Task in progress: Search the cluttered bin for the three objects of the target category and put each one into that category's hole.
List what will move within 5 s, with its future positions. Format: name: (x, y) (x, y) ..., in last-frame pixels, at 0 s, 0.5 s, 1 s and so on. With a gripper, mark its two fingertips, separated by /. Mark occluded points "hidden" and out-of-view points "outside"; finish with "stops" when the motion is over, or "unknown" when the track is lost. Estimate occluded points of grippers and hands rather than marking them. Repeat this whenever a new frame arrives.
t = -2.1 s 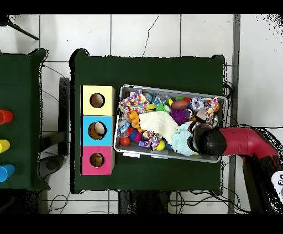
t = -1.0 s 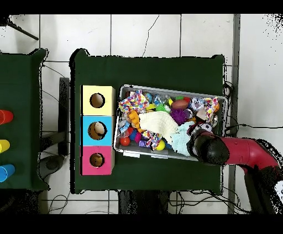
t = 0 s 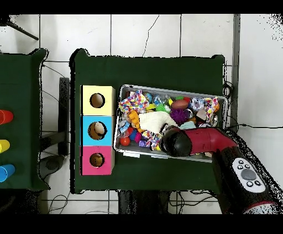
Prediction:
cream cloth: (158, 125) (156, 124) (156, 123) (155, 122) (150, 122) (143, 121) (137, 120) (133, 121) (133, 121) (134, 120) (135, 120)
light blue cloth: (185, 139) (184, 138) (182, 136) (180, 136) (175, 136) (169, 135) (164, 134) (161, 135) (162, 135) (163, 135) (164, 135)
gripper: (168, 127)/(175, 131) (164, 124)/(171, 128) (171, 121)/(172, 121) (166, 123)/(166, 124) (158, 127)/(158, 127) (149, 123)/(149, 123) (143, 123)/(143, 123) (136, 127)/(136, 127) (138, 128)/(141, 130) (139, 123)/(145, 129) (145, 118)/(151, 125)

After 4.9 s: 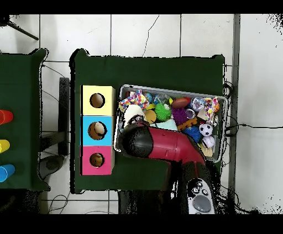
gripper: (140, 121)/(147, 127) (150, 116)/(157, 123) (169, 112)/(175, 120) (173, 110)/(180, 117) (170, 108)/(176, 114) (167, 101)/(174, 106) (163, 102)/(169, 108) (170, 104)/(176, 110) (177, 109)/(183, 115) (172, 117)/(177, 123) (165, 122)/(170, 128)

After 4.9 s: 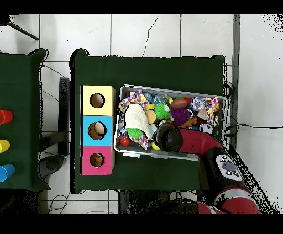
light blue cloth: (166, 137) (166, 136) (165, 136) (164, 134) (160, 128) (158, 126) (162, 129) (187, 132) (197, 134) stops
gripper: (164, 122)/(170, 128) (161, 124)/(166, 129) (163, 127)/(163, 127) (165, 123)/(165, 123) (170, 113)/(170, 113) (169, 113)/(169, 113) (173, 124)/(173, 124) (205, 130)/(205, 130) (212, 134)/(212, 134) (203, 127)/(209, 134) (198, 122)/(204, 128)

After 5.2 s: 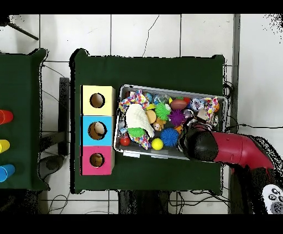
gripper: (193, 120)/(200, 126) (183, 120)/(190, 126) (166, 120)/(173, 126) (156, 120)/(163, 125) (159, 118)/(166, 122) (164, 115)/(171, 120) (164, 116)/(170, 121) (164, 118)/(170, 123) (161, 121)/(167, 127) (159, 122)/(164, 128) (159, 118)/(165, 123)

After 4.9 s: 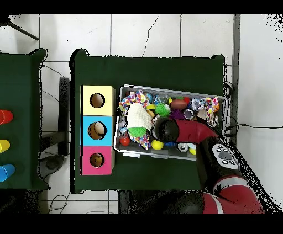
green spiky ball: (163, 111) (163, 111) (162, 113) (161, 116) (162, 116) (165, 116) (169, 120) (166, 118) (159, 115) (155, 117) (156, 117)
gripper: (159, 118)/(165, 124) (163, 121)/(163, 121) (163, 122)/(163, 122) (163, 125)/(163, 125) (167, 122)/(167, 122) (167, 119)/(167, 119) (172, 128)/(172, 128) (171, 127)/(171, 127) (162, 121)/(162, 121) (154, 125)/(155, 126) (151, 124)/(157, 130)

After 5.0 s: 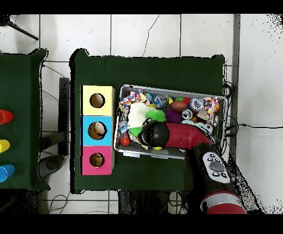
green spiky ball: (156, 117) (161, 117) stops
gripper: (151, 124)/(157, 130) (156, 123)/(162, 130) (164, 124)/(164, 124) (165, 124)/(165, 124) (160, 122)/(166, 128) (155, 122)/(161, 128) (161, 126)/(168, 131) (169, 129)/(175, 134) (169, 127)/(176, 132) (171, 125)/(177, 131) (168, 126)/(174, 131)

